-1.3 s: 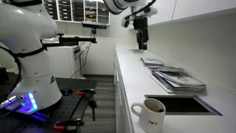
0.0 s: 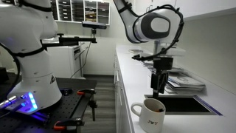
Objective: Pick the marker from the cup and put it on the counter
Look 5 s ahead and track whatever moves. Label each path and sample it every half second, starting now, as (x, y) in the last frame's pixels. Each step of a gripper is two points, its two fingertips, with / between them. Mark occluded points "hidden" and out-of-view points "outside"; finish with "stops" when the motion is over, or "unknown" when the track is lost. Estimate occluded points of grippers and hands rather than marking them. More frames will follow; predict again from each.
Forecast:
orange and black marker: (155, 114) (155, 114) (155, 114) (155, 114) (155, 114) (155, 114) (159, 108) (161, 103) (156, 105) (148, 110) (145, 115)
gripper: (156, 97)/(161, 93) (159, 103)/(166, 99) (155, 103)/(160, 101) (150, 104)/(156, 101) (150, 111)/(156, 108) (156, 116)/(160, 113) (162, 112)/(164, 110) (169, 101)/(171, 99) (160, 105)/(165, 105) (145, 114)/(151, 115) (141, 118)/(147, 120)

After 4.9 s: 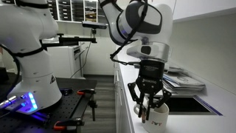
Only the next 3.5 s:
orange and black marker: (144, 115) (147, 116) (147, 121) (148, 126) hidden hidden hidden hidden
gripper: (141, 117)/(147, 119) (145, 120)/(151, 122) (149, 124)/(154, 126) (149, 132)/outside outside outside (145, 131)/outside (139, 115)/(166, 126)

